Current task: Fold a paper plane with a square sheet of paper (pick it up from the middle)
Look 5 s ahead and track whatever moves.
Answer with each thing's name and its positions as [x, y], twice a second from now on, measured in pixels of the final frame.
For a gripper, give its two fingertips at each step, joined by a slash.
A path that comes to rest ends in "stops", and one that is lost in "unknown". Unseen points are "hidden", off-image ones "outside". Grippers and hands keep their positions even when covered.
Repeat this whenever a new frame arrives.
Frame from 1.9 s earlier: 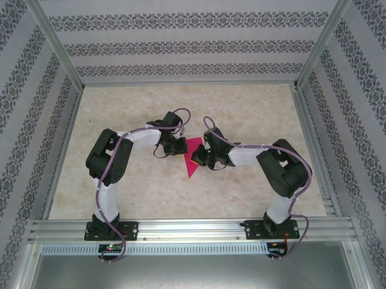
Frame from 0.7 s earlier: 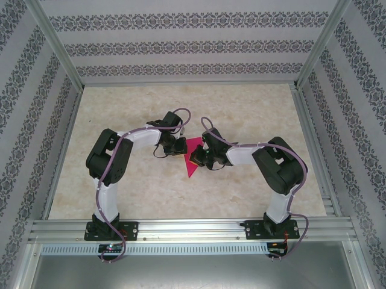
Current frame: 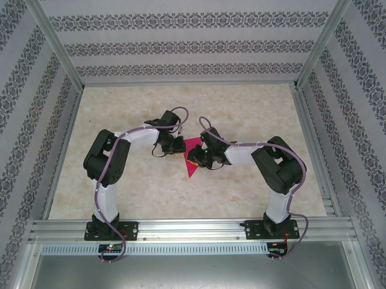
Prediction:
robot's left gripper: [181, 152]/[183, 152] [174, 150]/[177, 149] [180, 153]/[181, 153] [188, 159]/[188, 159] [186, 162]/[186, 162] [186, 162]/[186, 162] [186, 161]/[186, 161] [189, 159]/[189, 159] [188, 161]/[188, 161] stops
robot's right gripper: [188, 160]/[191, 162] [187, 160]/[191, 162] [190, 162]/[190, 162] [190, 162]/[190, 162] [190, 162]/[190, 162] [194, 159]/[194, 159] [196, 163]/[196, 163] [195, 163]/[195, 163] [195, 163]/[195, 163] [191, 162]/[191, 162] [187, 170]/[187, 170]

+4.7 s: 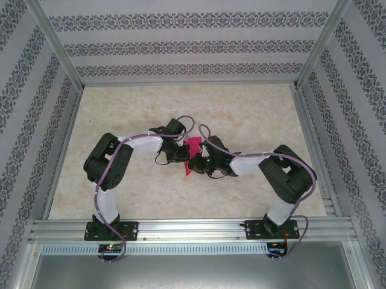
robot's right gripper: [187, 167]/[188, 167] [187, 171]/[187, 171] [185, 173]/[185, 173] [186, 174]/[186, 174] [196, 160]/[196, 160] [197, 159]/[198, 159] [201, 150]/[201, 150] [196, 155]/[196, 155] [204, 148]/[204, 148] [191, 164]/[191, 164] [194, 159]/[194, 159]

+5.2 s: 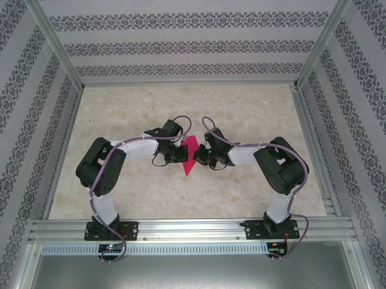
robot's left gripper: [186, 161]/[186, 161] [191, 165]/[191, 165] [190, 170]/[190, 170] [187, 174]/[187, 174] [184, 173]/[184, 173] [185, 173]/[185, 173] [185, 173]/[185, 173] [185, 173]/[185, 173] [184, 169]/[185, 169] [182, 160]/[183, 160] [180, 160]/[182, 160]
robot's right gripper: [193, 160]/[193, 160] [193, 160]/[193, 160] [192, 159]/[192, 159] [192, 159]/[193, 159] [192, 159]/[192, 159] [192, 159]/[192, 159] [188, 164]/[188, 164] [195, 155]/[195, 155] [199, 145]/[202, 147] [196, 151]/[201, 155] [189, 151]/[192, 153]

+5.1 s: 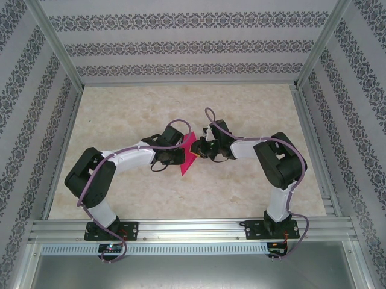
red folded paper: [188, 152] [192, 152] [197, 153] [202, 153] stops
robot's left gripper: [180, 160]/[182, 160] [175, 153]/[186, 153] [180, 149]/[192, 153] [187, 159]/[196, 165] [192, 160]/[195, 162] [194, 163]/[194, 163] [192, 161]/[192, 161] [191, 162]/[191, 162] [191, 163]/[191, 163] [186, 158]/[190, 158] [192, 157]/[194, 156]
robot's right gripper: [189, 151]/[191, 152] [198, 146]/[198, 146] [203, 147]/[203, 147] [202, 150]/[202, 150] [200, 149]/[202, 153] [207, 145]/[214, 151] [201, 156]/[208, 159] [196, 153]/[202, 156] stops

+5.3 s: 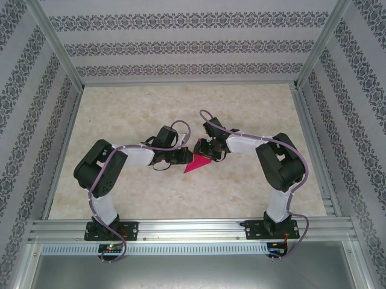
robot's right gripper: [197, 154]/[204, 157] [196, 154]/[204, 157] [197, 154]/[204, 157] [199, 155]/[204, 157] [199, 155]/[205, 157] [200, 155]/[205, 157] [200, 155]/[205, 157] [200, 154]/[205, 156] [200, 149]/[202, 150] [196, 155]/[197, 155] [205, 150]/[205, 151]

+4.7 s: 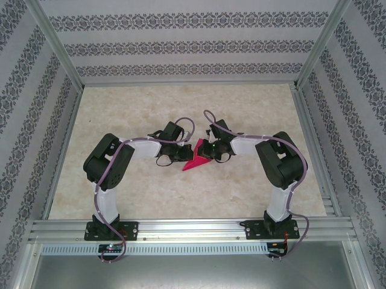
robot's left gripper: [192, 159]/[192, 159] [192, 159]/[192, 159] [192, 159]/[192, 159] [192, 159]/[192, 159] [192, 159]/[192, 159] [192, 159]/[192, 159] [191, 159]/[192, 159] [191, 164]/[193, 163] [189, 168]/[191, 168] [185, 173]/[186, 173] [191, 156]/[192, 155]
robot's right gripper: [198, 155]/[199, 155] [208, 146]/[209, 147] [198, 152]/[199, 152] [209, 146]/[209, 146] [219, 136]/[219, 136] [198, 151]/[198, 152] [198, 155]/[198, 155] stops

